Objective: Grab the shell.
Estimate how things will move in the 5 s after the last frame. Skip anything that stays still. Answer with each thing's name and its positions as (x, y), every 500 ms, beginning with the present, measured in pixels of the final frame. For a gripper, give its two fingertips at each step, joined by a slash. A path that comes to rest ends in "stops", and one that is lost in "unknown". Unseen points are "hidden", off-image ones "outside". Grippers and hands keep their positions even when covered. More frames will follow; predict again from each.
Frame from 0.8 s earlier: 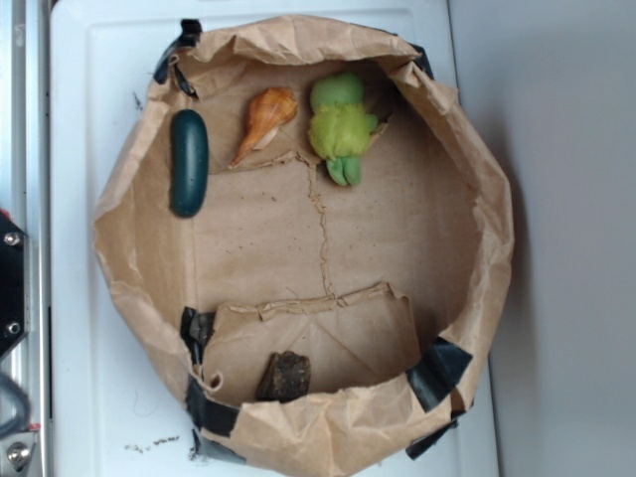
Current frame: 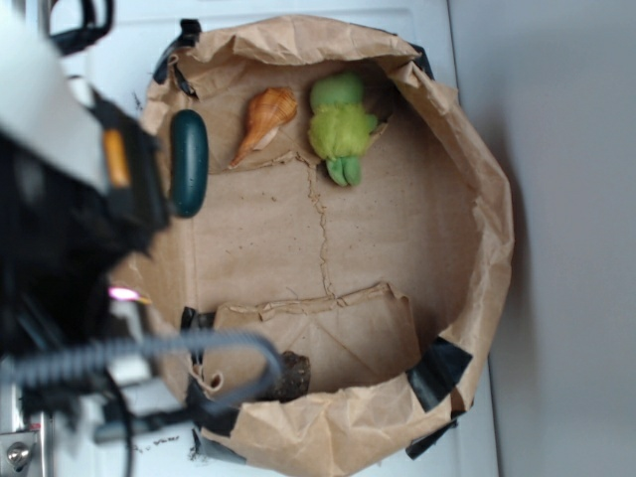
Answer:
black robot gripper: (147, 350)/(139, 214) (235, 341)/(229, 198) (288, 305)/(284, 168) (289, 243)/(286, 125) (290, 238)/(287, 121) (301, 237)/(297, 121) (313, 207)/(307, 99) (312, 210)/(305, 103) (314, 205)/(302, 100) (309, 185)/(294, 88) (303, 173)/(285, 85)

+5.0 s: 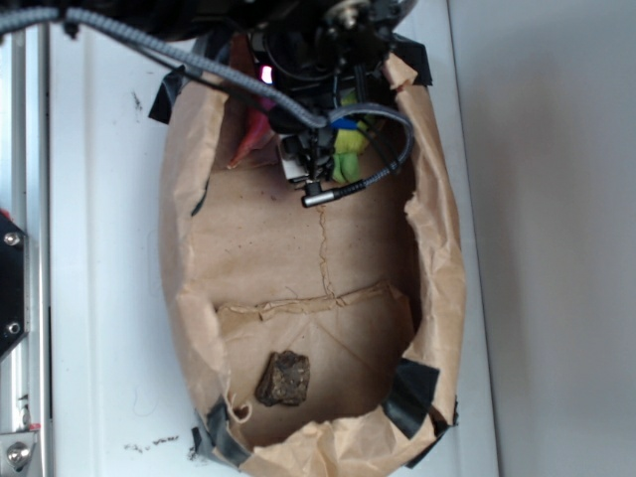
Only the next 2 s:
orange spiral seashell: (266, 122) (261, 129) (257, 136) (256, 143) (255, 150)
black robot gripper: (303, 173)/(285, 85) (295, 170)/(281, 101) (290, 171)/(279, 113) (289, 176)/(280, 119) (288, 181)/(281, 125)

